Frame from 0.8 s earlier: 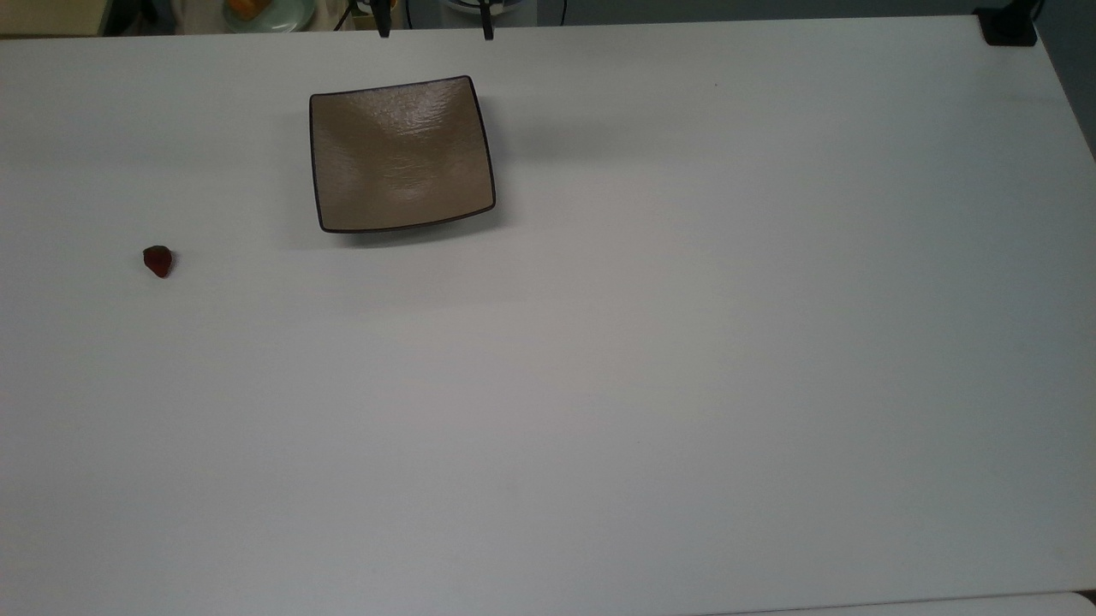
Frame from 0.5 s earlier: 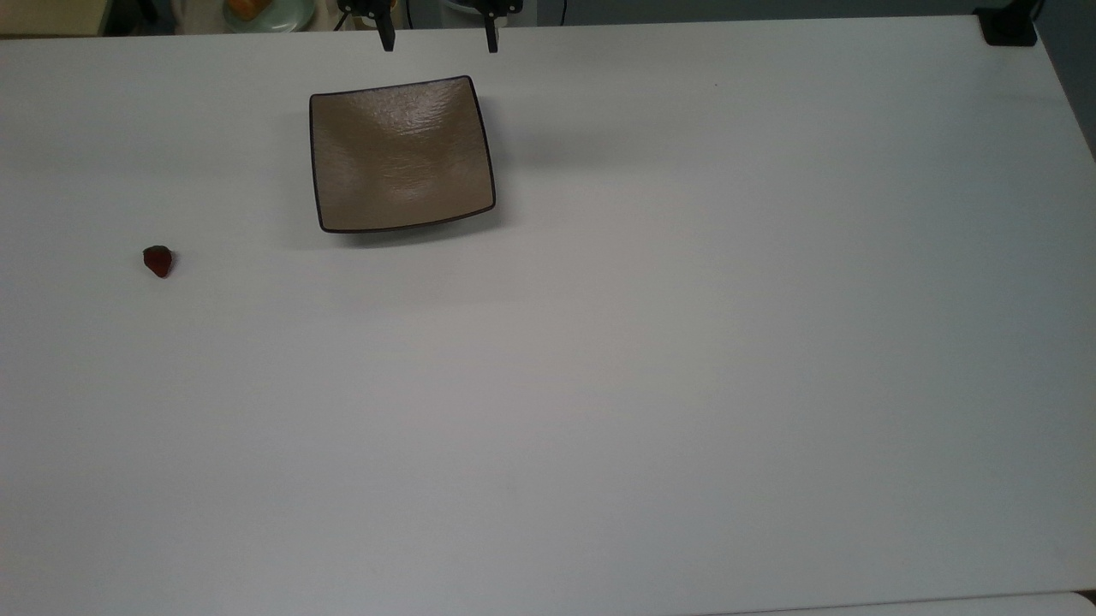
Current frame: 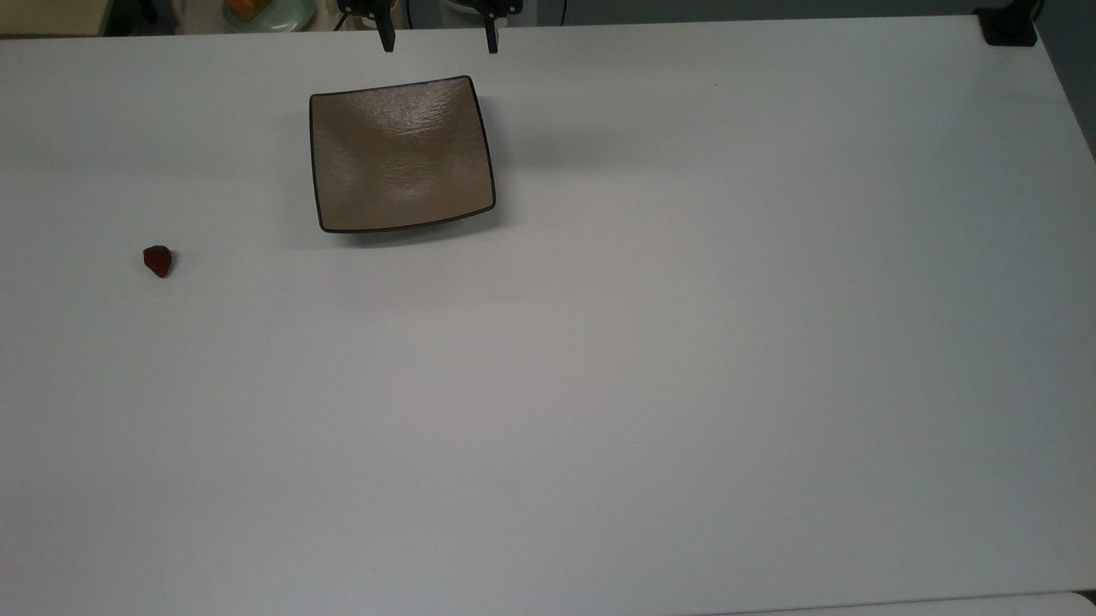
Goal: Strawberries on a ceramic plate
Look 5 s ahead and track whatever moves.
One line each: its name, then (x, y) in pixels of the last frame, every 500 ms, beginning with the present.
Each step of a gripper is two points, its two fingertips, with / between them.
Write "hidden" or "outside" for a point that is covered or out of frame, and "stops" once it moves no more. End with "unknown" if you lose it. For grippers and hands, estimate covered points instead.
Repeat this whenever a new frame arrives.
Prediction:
red strawberry: (157, 260) (157, 260) (157, 260) (157, 260) (157, 260) (157, 260) (157, 260) (157, 260) (158, 260) (156, 253) (157, 216)
black two-finger gripper: (389, 50)/(493, 51) (390, 56)/(495, 51) (362, 62)/(466, 53) (310, 86)/(414, 80) (224, 144)/(322, 144) (158, 200)/(251, 199) (121, 249)/(211, 246) (126, 259)/(194, 254) (137, 264)/(181, 258) (142, 257)/(174, 251) (142, 220)/(176, 211)

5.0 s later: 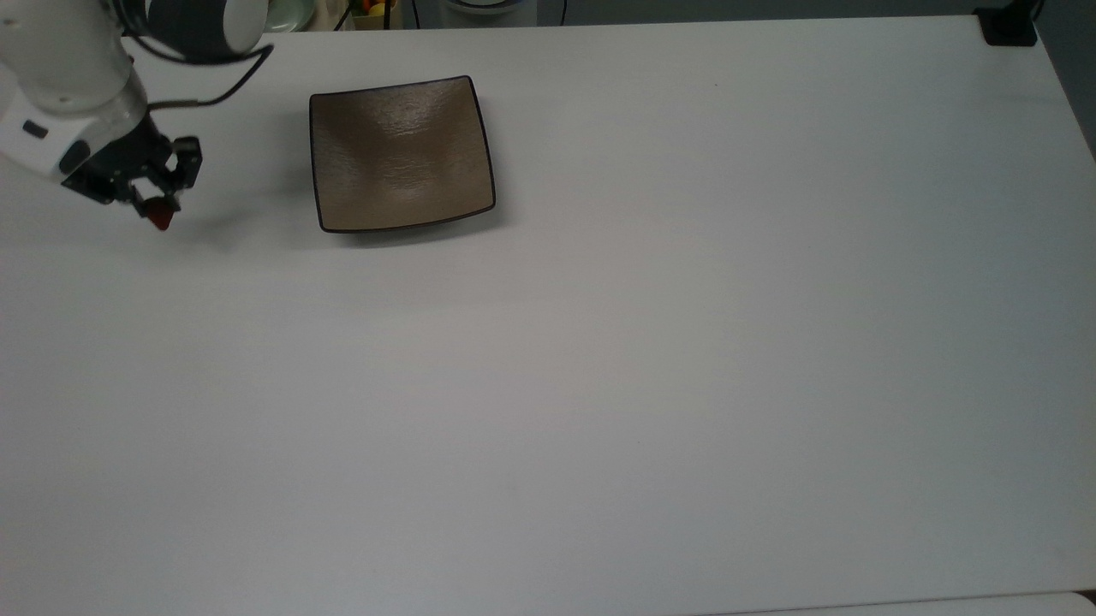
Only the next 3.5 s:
red strawberry: (157, 214) (220, 147) (301, 101) (361, 107) (388, 139) (401, 159) stops
black two-finger gripper: (142, 217)/(176, 209) (205, 151)/(239, 140) (286, 105)/(317, 92) (346, 111)/(374, 99) (372, 144)/(405, 133) (381, 174)/(441, 157) (387, 135)/(474, 117) (417, 54)/(517, 39)

